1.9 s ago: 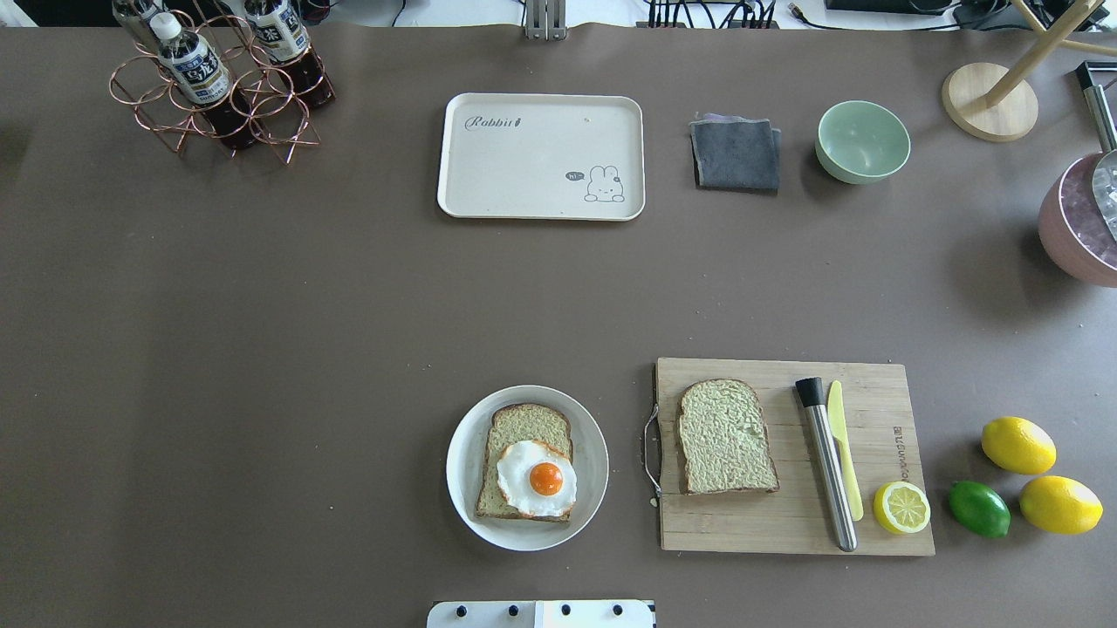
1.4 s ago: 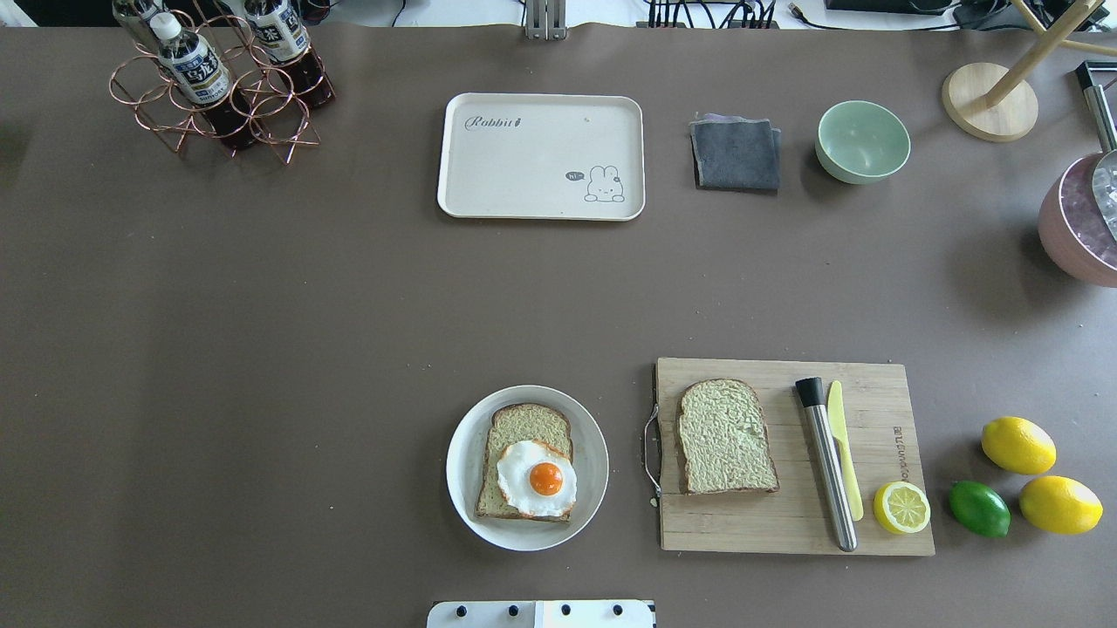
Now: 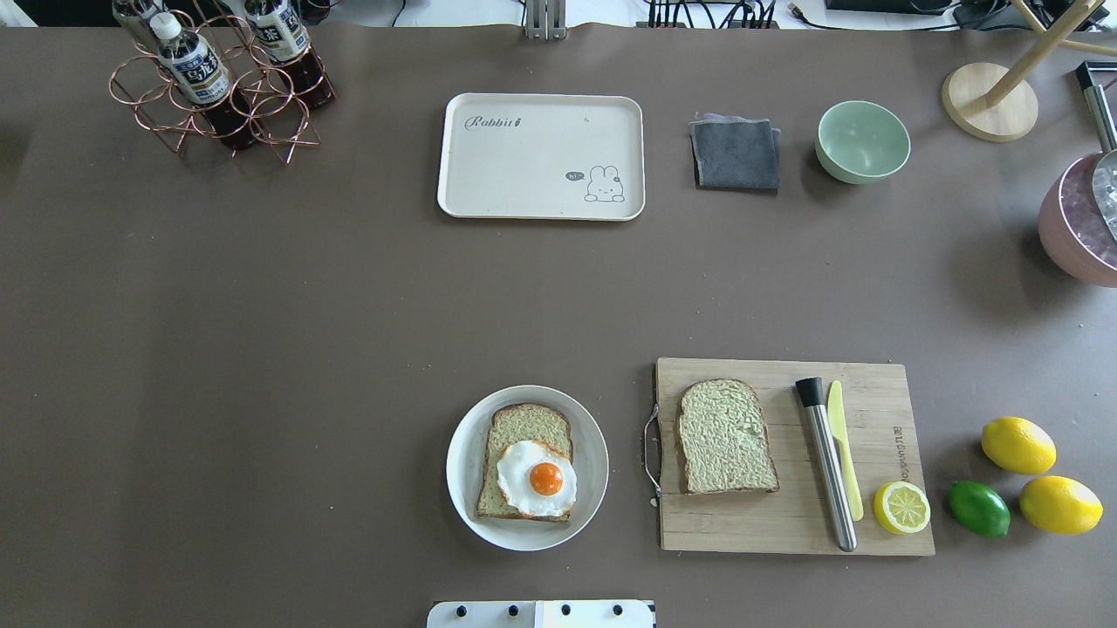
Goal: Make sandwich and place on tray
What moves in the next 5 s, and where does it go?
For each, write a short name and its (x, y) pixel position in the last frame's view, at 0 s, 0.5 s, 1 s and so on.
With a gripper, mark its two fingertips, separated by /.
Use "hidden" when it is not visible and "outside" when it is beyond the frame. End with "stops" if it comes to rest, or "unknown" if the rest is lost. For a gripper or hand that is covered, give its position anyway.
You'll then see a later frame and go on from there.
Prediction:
robot's left gripper: outside outside outside outside outside outside outside outside (83, 185)/(146, 194) (252, 248)/(315, 248) (357, 316)/(420, 314)
robot's right gripper: outside outside outside outside outside outside outside outside outside (1012, 280)/(1081, 297) (874, 331)/(942, 354)

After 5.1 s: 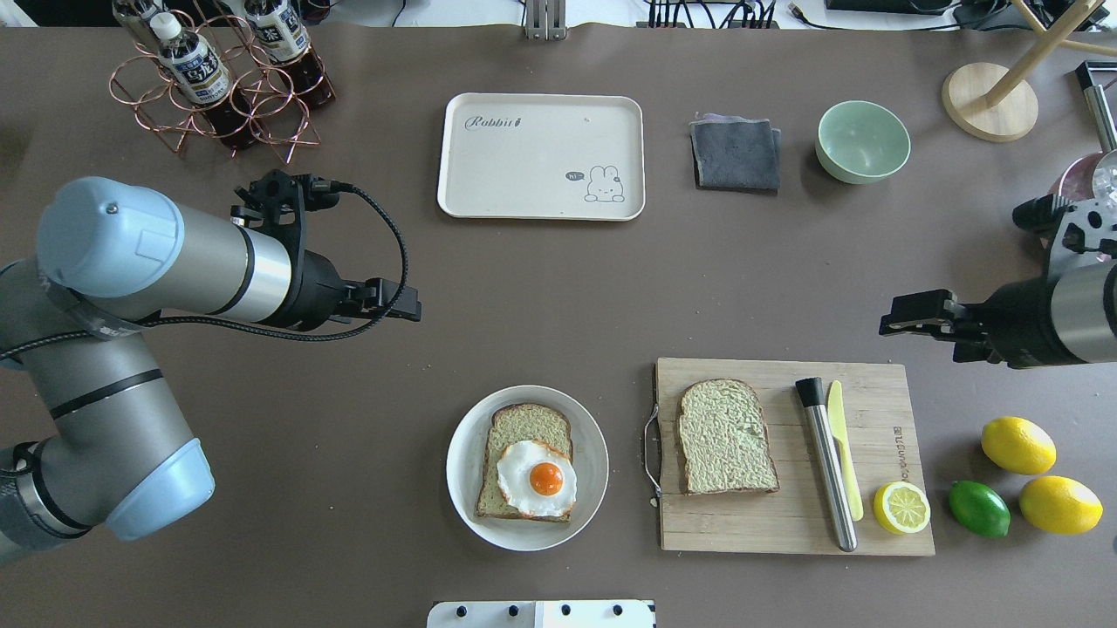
plain bread slice: (726, 438) (726, 438) (726, 438) (726, 438) (726, 438) (725, 438) (722, 437) (718, 430) (712, 423) (625, 407) (559, 433)
robot's left gripper: (374, 328)/(438, 327) (399, 341)/(463, 342) (400, 341)/(464, 342) (405, 339)/(470, 340) (410, 340)/(475, 342) (411, 340)/(476, 342) (411, 340)/(476, 342) (411, 340)/(476, 342) (412, 342)/(477, 344) (404, 339)/(469, 341) (381, 341)/(445, 342)
robot's right gripper: (848, 346)/(916, 369) (769, 396)/(833, 413) (740, 428)/(797, 438) (745, 446)/(792, 453) (746, 451)/(786, 456) (743, 458)/(780, 463) (742, 462)/(774, 466) (754, 460)/(757, 460) (743, 442)/(747, 442) (665, 433)/(668, 434) (593, 460)/(596, 460)

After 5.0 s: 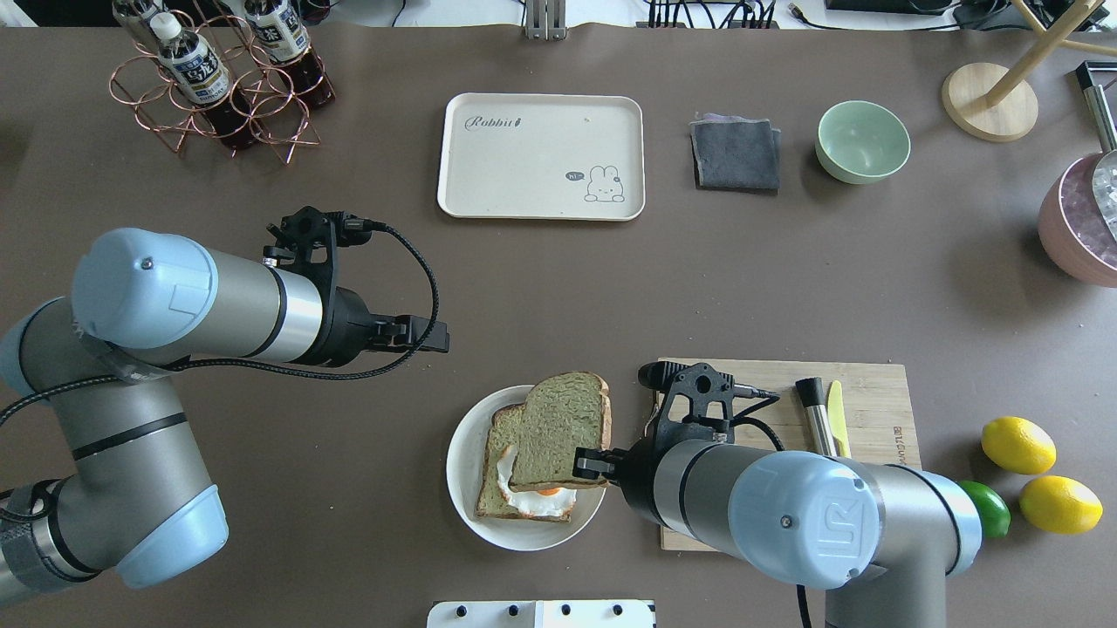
plain bread slice: (562, 431) (532, 451) (522, 463) stops
robot's left gripper: (382, 341)/(446, 342) (378, 342)/(442, 342) (378, 342)/(442, 342) (378, 343)/(442, 343) (381, 347)/(444, 347) (381, 368)/(444, 370) (390, 411)/(453, 416) (394, 431)/(457, 435) (409, 446)/(458, 449) (436, 465)/(463, 467) (458, 465)/(467, 465)
robot's right gripper: (597, 457)/(600, 457) (565, 481)/(568, 481) (551, 495)/(554, 495) (555, 490)/(560, 490) (578, 441)/(636, 449) (709, 306)/(778, 318) (892, 207)/(965, 204) (1115, 201)/outside outside outside outside

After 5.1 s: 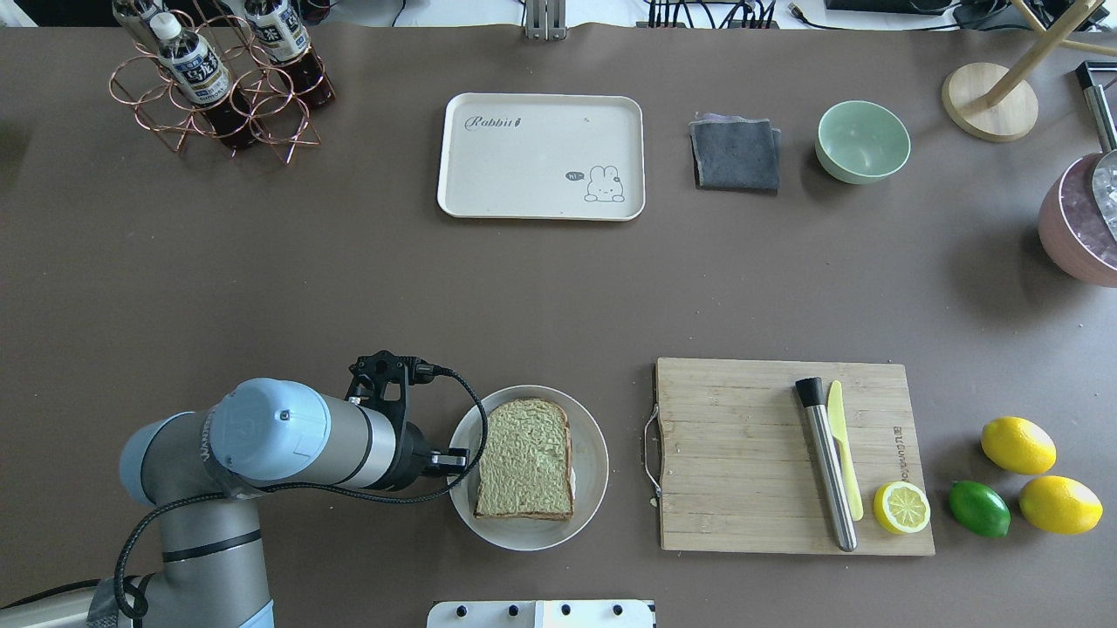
plain bread slice: (525, 461) (538, 402) (561, 286) (569, 175) (562, 144) stops
round white plate: (527, 467) (539, 409) (559, 294) (565, 183) (561, 153) stops
bread slice: (525, 464) (537, 407) (558, 294) (565, 186) (560, 155) stops
fried egg: hidden hidden hidden (575, 195) (568, 164) stops
robot's left gripper: (462, 463)/(464, 463) (465, 407)/(467, 407) (489, 291)/(491, 291) (496, 165)/(498, 165) (490, 130)/(492, 129) (477, 127)/(512, 125) (388, 106)/(448, 101) (202, 173)/(267, 173) outside/(28, 214) outside outside

